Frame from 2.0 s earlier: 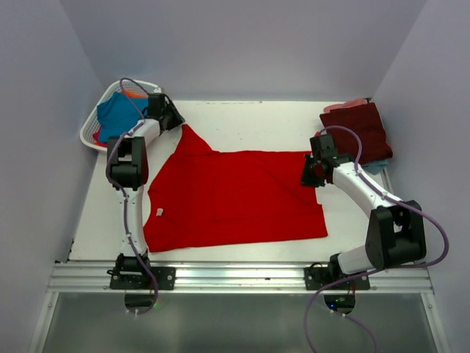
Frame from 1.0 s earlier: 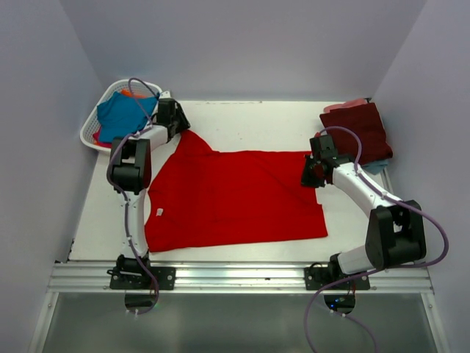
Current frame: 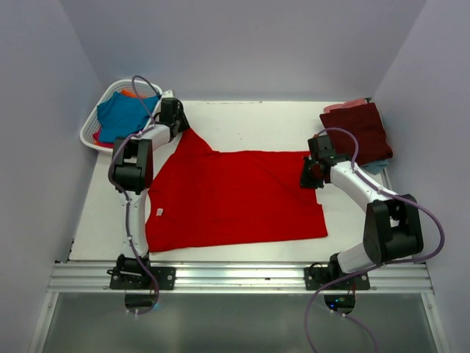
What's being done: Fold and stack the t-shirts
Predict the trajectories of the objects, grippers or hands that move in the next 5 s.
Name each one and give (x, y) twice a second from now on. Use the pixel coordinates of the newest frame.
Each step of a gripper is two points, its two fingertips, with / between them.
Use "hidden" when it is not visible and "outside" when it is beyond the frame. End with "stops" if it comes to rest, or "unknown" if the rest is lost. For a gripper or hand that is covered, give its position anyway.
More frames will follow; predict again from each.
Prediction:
robot's left gripper: (181, 126)/(187, 124) (186, 125)/(187, 125) (186, 125)/(186, 125) (179, 104)/(179, 104) (178, 118)/(178, 118) (176, 129)/(176, 129) (178, 134)/(178, 134) stops
robot's right gripper: (302, 186)/(302, 186) (302, 186)/(302, 186) (302, 186)/(302, 186) (301, 185)/(301, 185) (299, 173)/(303, 174) (306, 153)/(311, 155) (315, 160)/(319, 161) (310, 158)/(315, 160) stops

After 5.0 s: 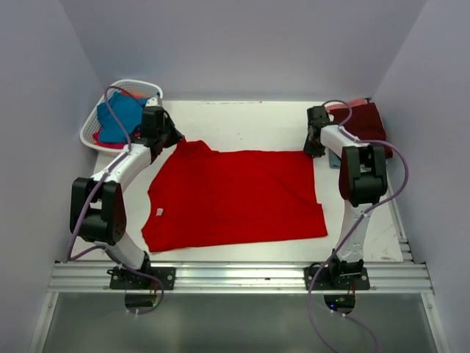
red t-shirt: (231, 196) (231, 196) (231, 196) (232, 194) (232, 193) (232, 202) (232, 207) stops
robot's left gripper: (181, 135)/(181, 135) (181, 135)/(181, 135) (181, 135)/(181, 135) (173, 127)/(173, 127) (168, 130)/(168, 130) (166, 146)/(166, 146) (164, 177)/(164, 177) (166, 197)/(166, 197) (166, 201)/(166, 201) (165, 199)/(165, 199) (166, 197)/(166, 197)
robot's right gripper: (311, 155)/(314, 156) (313, 156)/(313, 156) (316, 151)/(316, 151) (318, 142)/(318, 142) (316, 138)/(316, 138) (321, 155)/(321, 155) (322, 170)/(322, 170) (320, 176)/(320, 176) (291, 185)/(307, 186) (228, 195)/(237, 191) (198, 202)/(205, 197)

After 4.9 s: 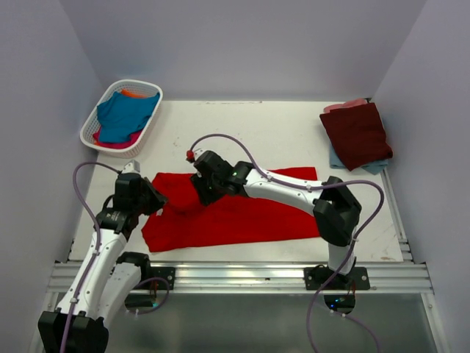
robot's left gripper: (166, 198)/(166, 198) (167, 191)/(167, 191) (166, 187)/(166, 187) (166, 185)/(166, 185) (166, 185)/(166, 185) (166, 185)/(166, 185) (169, 193)/(169, 193) (177, 213)/(177, 213) (182, 225)/(182, 225) (173, 228)/(185, 222) (179, 197)/(180, 197)
robot's right gripper: (201, 200)/(208, 196) (188, 208)/(195, 203) (188, 213)/(194, 209) (184, 215)/(188, 211) (187, 213)/(187, 213) (194, 213)/(194, 213) (207, 216)/(207, 216) (216, 217)/(216, 217) (218, 217)/(218, 217) (213, 223)/(228, 209) (254, 183)/(256, 183)

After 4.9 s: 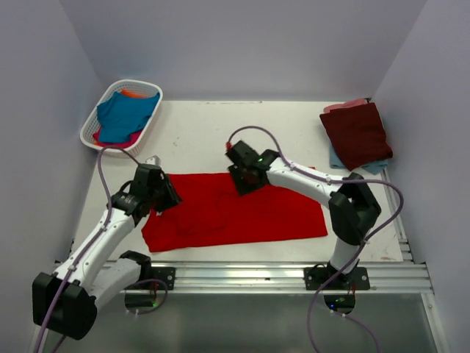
red t-shirt: (233, 209) (233, 209) (235, 208) (240, 195) (245, 189) (243, 179) stops
robot's left gripper: (175, 202)/(181, 200) (190, 194)/(190, 194) (197, 212)/(197, 212) (195, 187)/(195, 187) (212, 153)/(212, 153) (227, 136)/(227, 136) (231, 134)/(231, 134) (212, 143)/(222, 143) (210, 215)/(219, 215) (209, 243)/(218, 242) (213, 244)/(222, 243)
robot's right gripper: (241, 193)/(249, 189) (270, 174)/(270, 174) (270, 184)/(270, 184) (272, 188)/(272, 188) (274, 201)/(274, 201) (264, 202)/(264, 202) (260, 198)/(260, 198) (264, 197)/(280, 196) (272, 208)/(288, 210) (275, 229)/(287, 233) (285, 235)/(297, 238)

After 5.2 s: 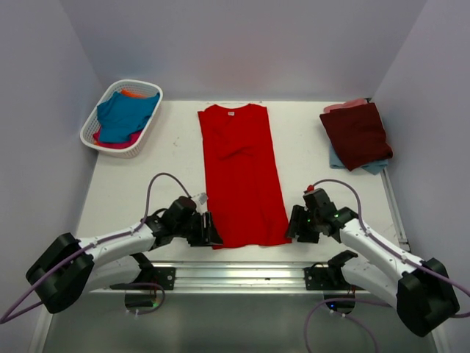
red t-shirt: (242, 177) (242, 177) (241, 178) (240, 183) (238, 178) (238, 170) (237, 165) (236, 160) stops
robot's left gripper: (213, 242)/(222, 241) (204, 241)/(214, 239) (217, 242)/(217, 242) (207, 250)/(207, 250) (212, 231)/(212, 231) (210, 210)/(210, 210) (206, 193)/(206, 193) (208, 171)/(208, 171) (189, 160)/(209, 154) (210, 165)/(210, 165) (225, 171)/(225, 171)
robot's right gripper: (285, 236)/(297, 239) (279, 234)/(289, 237) (284, 238)/(284, 238) (284, 243)/(284, 243) (277, 232)/(277, 232) (271, 201)/(271, 201) (267, 185)/(267, 185) (263, 168)/(263, 168) (259, 156)/(280, 159) (261, 161)/(261, 161) (227, 175)/(227, 175)

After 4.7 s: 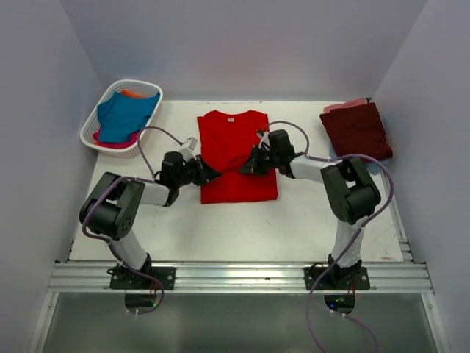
robot's left gripper: (220, 173)/(220, 173) (232, 181)/(232, 181) (228, 188)/(228, 188) (227, 187)/(227, 187) (226, 187)/(226, 187) (221, 189)/(221, 189) (198, 191)/(213, 192) (196, 212)/(208, 210) (196, 201)/(207, 199) (192, 191)/(204, 187) (207, 190)/(210, 189)
robot's right gripper: (240, 172)/(240, 172) (222, 171)/(222, 171) (221, 173)/(221, 173) (219, 170)/(219, 170) (222, 146)/(222, 146) (244, 132)/(244, 132) (265, 199)/(287, 197) (270, 201)/(285, 206) (263, 195)/(273, 202) (263, 192)/(272, 198) (267, 193)/(267, 193)

